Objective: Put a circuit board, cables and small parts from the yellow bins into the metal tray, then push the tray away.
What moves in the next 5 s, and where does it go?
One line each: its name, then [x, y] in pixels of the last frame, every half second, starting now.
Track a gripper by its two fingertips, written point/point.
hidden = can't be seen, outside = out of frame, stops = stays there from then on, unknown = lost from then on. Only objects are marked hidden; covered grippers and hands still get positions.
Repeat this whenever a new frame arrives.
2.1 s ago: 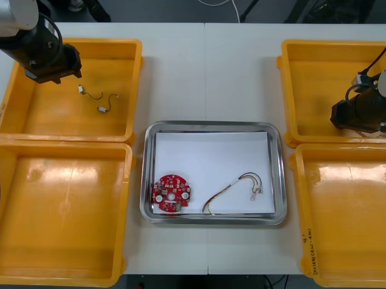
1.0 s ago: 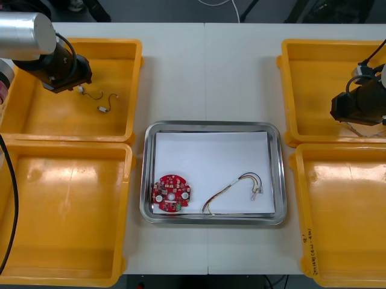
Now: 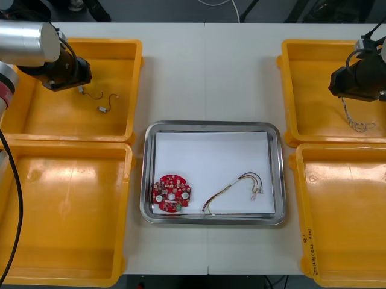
small silver motor with wire: [88, 93] [88, 93] [88, 93] [86, 94] [71, 86] [57, 79] [68, 66] [105, 70] [149, 97] [164, 120] [179, 142]
robot's left gripper: [87, 81]/[71, 85] [88, 85]/[72, 89] [84, 88]/[75, 90] [82, 88]/[78, 89] [80, 82]/[76, 83] [54, 73]/[50, 74] [44, 60]/[39, 61] [102, 56]/[97, 56] [152, 94]/[147, 93] [168, 115]/[164, 115] [180, 133]/[175, 132]
robot's right gripper: [336, 94]/[337, 94] [337, 87]/[338, 87] [334, 87]/[343, 88] [329, 89]/[347, 92] [332, 95]/[349, 95] [347, 89]/[365, 87] [337, 100]/[354, 94] [345, 106]/[361, 100] [348, 101]/[365, 97] [337, 107]/[352, 104] [332, 109]/[348, 106]

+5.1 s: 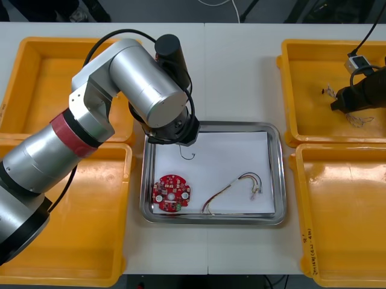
small silver motor with wire: [182, 146] [182, 160] [175, 158] stops
thin white twisted wire bundle: [347, 108] [347, 108] [347, 108] [346, 108] [346, 110] [358, 92] [367, 78] [356, 74] [306, 99] [263, 125] [249, 136]
robot's left gripper: [181, 137]/[176, 136] [181, 150]/[177, 149] [174, 149]/[169, 148] [183, 148]/[166, 144] [173, 143]/[155, 141] [146, 115]/[126, 116] [121, 96]/[100, 98] [101, 91]/[81, 92] [100, 85]/[80, 86] [100, 88]/[82, 91] [103, 87]/[85, 90]
robot's right gripper: [332, 108]/[348, 105] [332, 109]/[347, 106] [335, 111]/[349, 107] [341, 109]/[341, 109] [341, 111]/[341, 111] [361, 95]/[361, 95] [377, 85]/[377, 85] [358, 77]/[358, 77] [308, 97]/[308, 96] [270, 125]/[270, 125] [243, 139]/[243, 139]

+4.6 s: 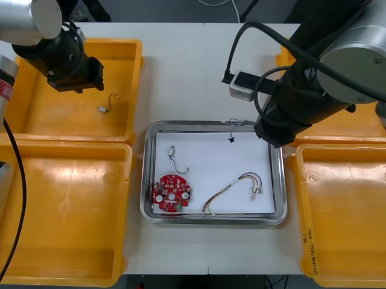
small silver motor with wire: [107, 105] [107, 105] [107, 105] [107, 105] [108, 106] [107, 107] hidden [101, 107] [100, 95] [100, 82] [125, 86]
thin white twisted wire bundle: [256, 129] [247, 137] [238, 145] [232, 151] [231, 155] [233, 159] [236, 158] stops
robot's left gripper: [101, 88]/[83, 91] [104, 89]/[86, 92] [111, 105]/[94, 106] [115, 109]/[98, 109] [115, 111]/[98, 112] [108, 111]/[104, 111] [109, 111]/[106, 111] [101, 109]/[97, 109] [91, 91]/[86, 91] [92, 79]/[87, 79] [126, 86]/[121, 86]
robot's right gripper: [261, 129]/[261, 128] [241, 143]/[241, 142] [232, 146]/[232, 145] [231, 154]/[231, 154] [230, 154]/[230, 154] [233, 158]/[233, 157] [230, 165]/[237, 148] [244, 169]/[251, 152] [248, 154]/[256, 136] [263, 129]/[275, 112] [320, 109]/[339, 97]

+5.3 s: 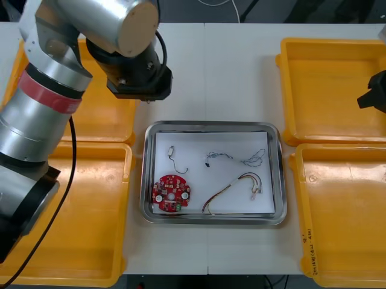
small silver motor with wire: [153, 97] hidden hidden hidden hidden hidden [181, 155] stops
robot's left gripper: [153, 98]/[148, 98] [179, 124]/[175, 125] [183, 147]/[179, 147] [182, 152]/[178, 152] [187, 152]/[169, 153] [191, 153]/[173, 153] [193, 142]/[173, 141] [173, 105]/[151, 106] [129, 76]/[106, 80] [88, 66]/[65, 67] [53, 95]/[30, 96]
robot's right gripper: [361, 104]/[385, 98] outside outside outside outside outside outside outside outside outside outside

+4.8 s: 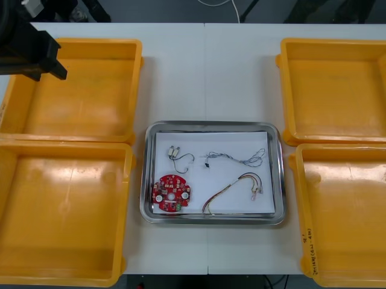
robot's left gripper: [65, 76]/[42, 77] [40, 115]/[17, 117] [27, 138]/[3, 140] [30, 143]/[6, 145] [30, 145]/[5, 147] [33, 148]/[9, 150] stops
robot's right gripper: outside [359, 140]/[381, 133] [296, 157]/[310, 142] [264, 177]/[274, 157] [222, 203]/[229, 180] [205, 224]/[210, 202] [204, 226]/[207, 204] [204, 235]/[206, 213] [209, 233]/[211, 212] [207, 232]/[209, 214] [207, 225]/[208, 219]

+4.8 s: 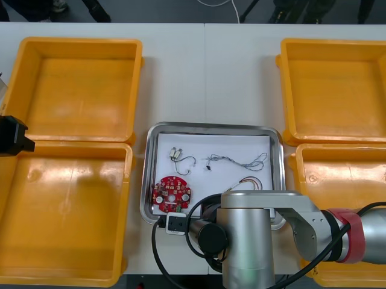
small silver motor with wire: [176, 161] [173, 154] [171, 147] [171, 136] [171, 125] [172, 114] [172, 103] [170, 89] [175, 78] [178, 66] [174, 60]
small silver motor with wire: [183, 157] [180, 150] [177, 143] [177, 133] [178, 122] [178, 111] [178, 100] [175, 87] [181, 75] [183, 64] [179, 57]
thin white twisted wire bundle: [238, 162] [234, 155] [230, 149] [230, 138] [230, 127] [229, 116] [228, 105] [224, 91] [229, 81] [230, 69] [226, 60]
metal tray lined with white paper: [213, 176] [210, 168] [207, 161] [208, 149] [208, 137] [207, 126] [207, 114] [204, 99] [208, 88] [209, 75] [207, 67]
round red circuit board: [172, 194] [169, 187] [165, 179] [166, 167] [166, 155] [166, 143] [167, 131] [165, 116] [169, 104] [172, 91] [170, 85]
multicoloured cable with white connectors: [236, 193] [233, 185] [229, 178] [230, 166] [230, 154] [229, 142] [228, 131] [224, 116] [228, 105] [229, 93] [227, 83]
robot's right gripper: [207, 226]/[208, 219] [203, 218]/[203, 212] [200, 209]/[200, 203] [201, 194]/[201, 189] [199, 182]/[199, 177] [199, 171]/[199, 167] [199, 155]/[199, 151] [194, 138]/[195, 134] [199, 127]/[200, 123] [200, 112]/[200, 109] [199, 103]/[200, 100]

